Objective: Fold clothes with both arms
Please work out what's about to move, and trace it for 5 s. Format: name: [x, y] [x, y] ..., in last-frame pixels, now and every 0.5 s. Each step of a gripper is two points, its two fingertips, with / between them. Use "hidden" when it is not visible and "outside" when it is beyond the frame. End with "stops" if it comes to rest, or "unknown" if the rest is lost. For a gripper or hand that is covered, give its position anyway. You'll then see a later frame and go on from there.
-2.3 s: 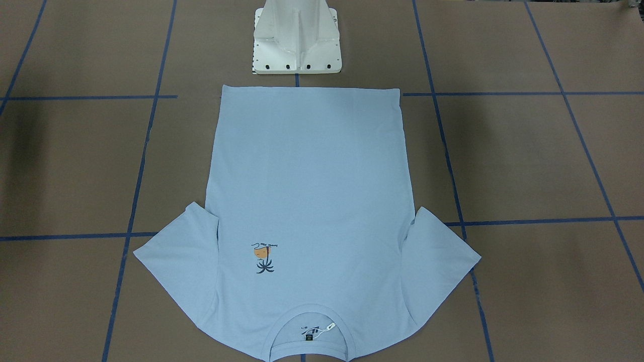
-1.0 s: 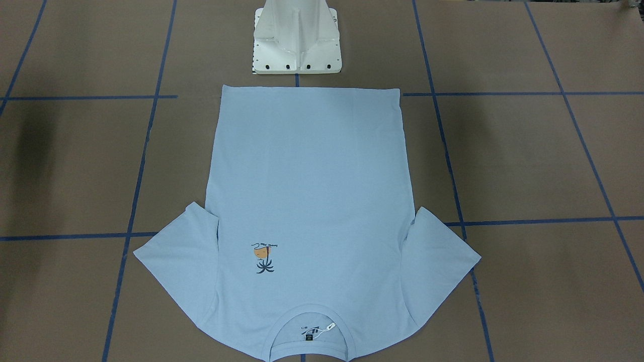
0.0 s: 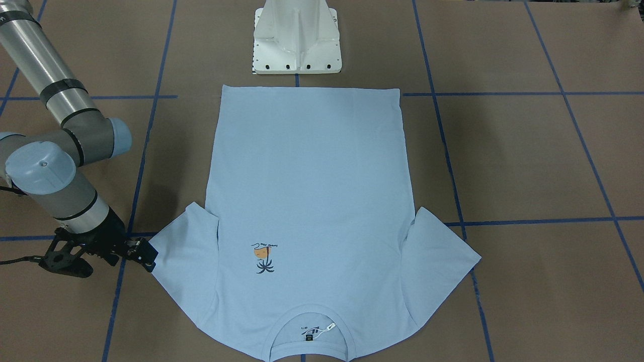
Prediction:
robot's left gripper: outside outside outside outside outside outside outside/[643, 131] [642, 151]/[608, 138] [543, 183]/[511, 173] [494, 240]/[463, 235] [483, 258]/[459, 255]
robot's right gripper: [152, 269]/[118, 263] [154, 270]/[126, 264] [152, 260]/[127, 256] [150, 256]/[129, 252] [148, 252]/[147, 251] [201, 250]/[200, 250] [255, 259]/[255, 259] [309, 241]/[286, 240] [308, 211]/[272, 213] [277, 192]/[242, 195] [270, 188]/[235, 192]

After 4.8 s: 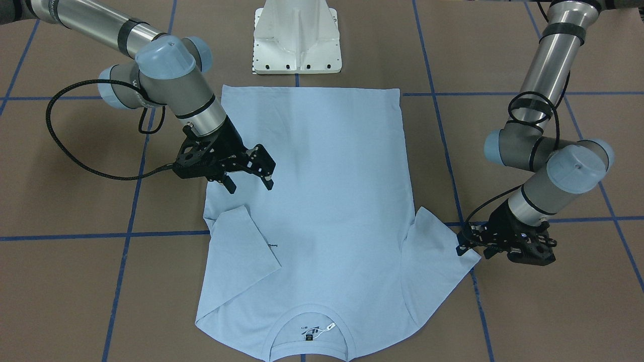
robot's left gripper: [485, 255]/[458, 252] [481, 260]/[460, 258] [457, 263]/[457, 263] [398, 254]/[397, 254] [354, 264]/[353, 264] [344, 239]/[321, 239] [347, 193]/[318, 190] [347, 151]/[319, 148] [350, 147]/[322, 144] [350, 147]/[322, 144] [359, 137]/[332, 135]
robot's right gripper: [270, 189]/[236, 192] [270, 188]/[235, 192] [269, 190]/[235, 193] [267, 191]/[233, 194] [262, 193]/[228, 195] [259, 190]/[226, 192] [241, 146]/[212, 146] [245, 99]/[221, 93] [237, 94]/[217, 87] [230, 94]/[219, 90] [226, 90]/[226, 90]

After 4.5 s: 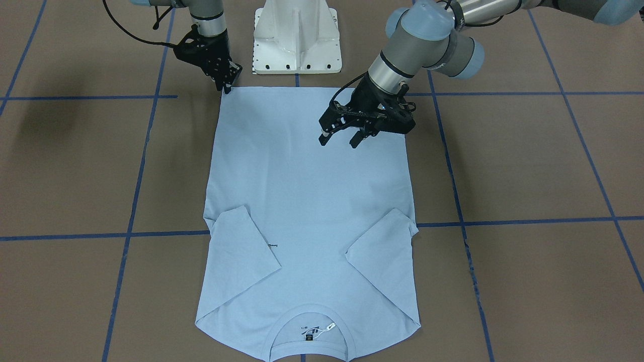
light blue T-shirt: [310, 225] [310, 225] [310, 225] [310, 225] [310, 225] [310, 225] [310, 224] [305, 213] [300, 200] [301, 211] [303, 227]
robot's left gripper: [351, 147]/[322, 144] [359, 136]/[333, 134] [387, 102]/[362, 105] [400, 91]/[379, 97] [402, 90]/[384, 95] [401, 91]/[391, 94] [387, 89]/[387, 89] [379, 70]/[378, 70] [374, 58]/[374, 58] [379, 111]/[379, 111] [401, 169]/[401, 169]
robot's right gripper: [230, 94]/[220, 90] [226, 90]/[226, 90] [227, 88]/[226, 88] [226, 89]/[226, 88] [225, 89]/[225, 89] [225, 89]/[224, 89] [225, 89]/[224, 88] [210, 76]/[209, 76] [195, 70]/[195, 70] [199, 125]/[199, 125] [187, 200]/[187, 200]

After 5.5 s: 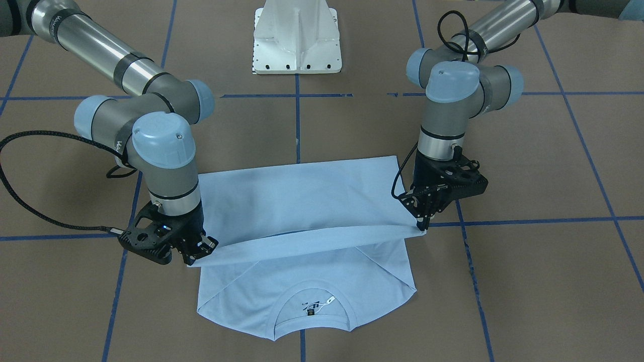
light blue T-shirt: [306, 244] [307, 250] [308, 254] [309, 255] [309, 255] [309, 255] [309, 255] [309, 255] [284, 230] [271, 202] [261, 175]
robot's left gripper: [422, 227]/[421, 227] [427, 262]/[426, 262] [433, 279]/[432, 279] [435, 285]/[427, 287] [432, 280]/[416, 283] [430, 263]/[412, 265] [430, 262]/[413, 264] [431, 261]/[414, 263] [428, 259]/[411, 261] [400, 222]/[382, 223] [371, 160]/[352, 159]
robot's right gripper: [191, 260]/[191, 260] [196, 284]/[196, 283] [195, 295]/[194, 294] [196, 297]/[195, 296] [210, 281]/[185, 271] [210, 209]/[184, 196] [217, 194]/[197, 182] [204, 189]/[202, 188] [192, 155]/[192, 154] [202, 68]/[201, 68] [210, 48]/[204, 46]

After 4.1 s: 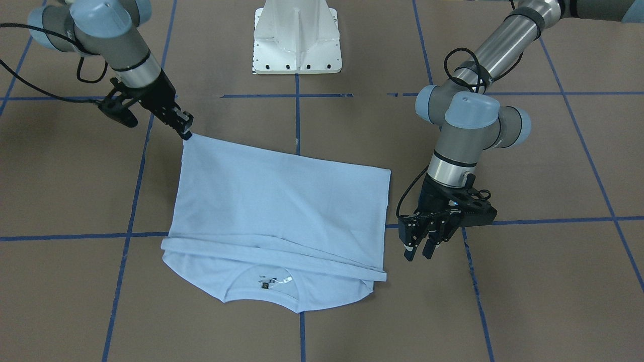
light blue T-shirt: [279, 224] [269, 198] [259, 171] [251, 147] [251, 147] [251, 147] [266, 155] [283, 176] [296, 204] [299, 211] [300, 215]
robot's left gripper: [425, 257]/[409, 259] [394, 212]/[376, 212] [368, 152]/[349, 152] [357, 133]/[339, 136] [355, 139]/[340, 143] [355, 148]/[347, 150] [366, 163]/[365, 163] [377, 197]/[377, 198] [375, 269]/[375, 269] [374, 300]/[374, 300] [386, 267]/[368, 270]
robot's right gripper: [190, 141]/[189, 140] [204, 59]/[203, 59] [211, 52]/[202, 49] [211, 108]/[189, 97] [208, 123]/[186, 111] [208, 124]/[186, 112] [209, 125]/[187, 113] [216, 129]/[194, 118] [225, 132]/[202, 121] [237, 133]/[214, 123] [262, 137]/[234, 133]

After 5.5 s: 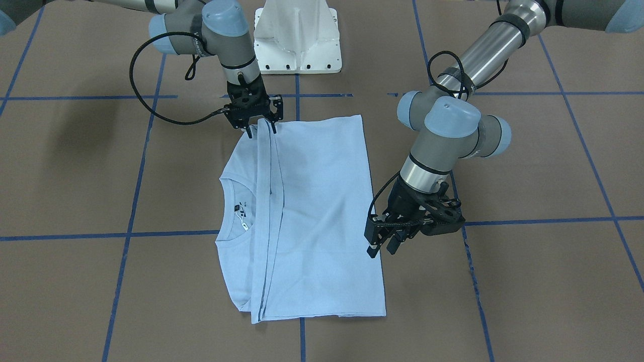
light blue T-shirt: [302, 219] [302, 219] [302, 219] [302, 219] [302, 219] [295, 213] stops
robot's right gripper: [276, 131]/[248, 136] [271, 131]/[259, 136] [274, 126]/[260, 132] [271, 127]/[264, 130] [260, 130]/[259, 130] [237, 124]/[236, 124] [241, 117]/[233, 119] [251, 118]/[227, 119] [259, 128]/[237, 121] [259, 134]/[238, 125] [255, 134]/[234, 125]

